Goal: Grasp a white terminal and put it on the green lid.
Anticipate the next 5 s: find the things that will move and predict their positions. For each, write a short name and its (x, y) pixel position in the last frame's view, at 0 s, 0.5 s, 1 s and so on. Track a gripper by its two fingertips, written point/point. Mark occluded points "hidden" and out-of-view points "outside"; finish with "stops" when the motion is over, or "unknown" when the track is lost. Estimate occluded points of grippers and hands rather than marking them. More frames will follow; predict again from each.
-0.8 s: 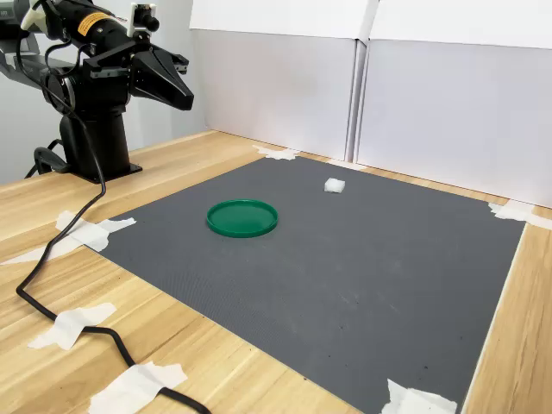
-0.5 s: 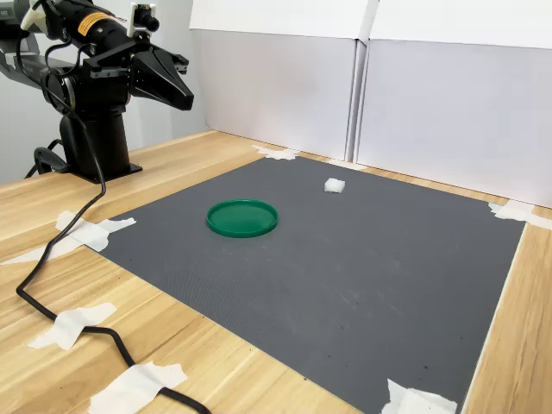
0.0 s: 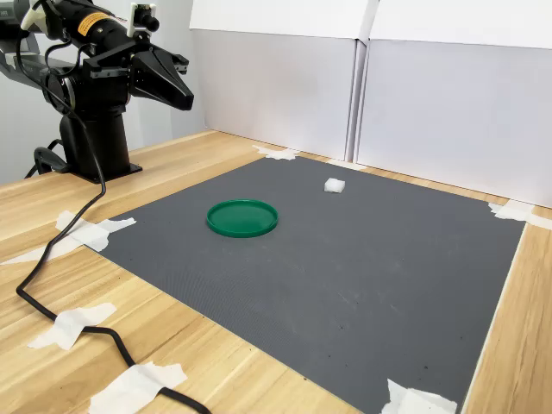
gripper: (188, 106)/(188, 106) (188, 109)/(188, 109) (195, 94)/(195, 94) (229, 63)/(229, 63) (260, 52)/(261, 52) (273, 68)/(302, 69) (301, 85)/(338, 84) (318, 134)/(353, 141) (321, 164)/(355, 174) (316, 178)/(349, 192) (321, 182)/(338, 190)

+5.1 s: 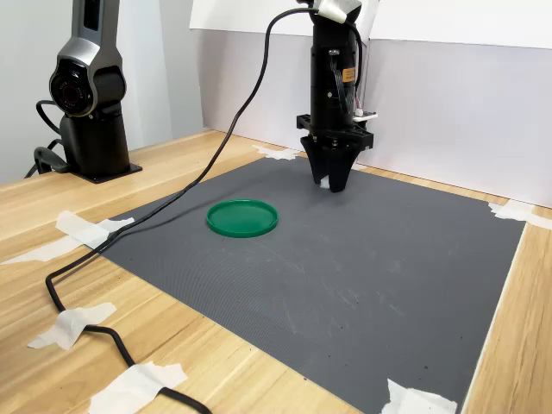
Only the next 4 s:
white terminal block: (330, 183) (321, 137) (278, 152) (243, 168) (239, 187) (239, 200) (241, 205) stops
gripper: (322, 182)/(337, 190) (315, 138)/(330, 143) (279, 116)/(286, 119) (234, 172)/(238, 181) (230, 189)/(235, 200) (233, 195)/(242, 207) (234, 191)/(245, 203) (278, 116)/(277, 116) (257, 54)/(257, 54)

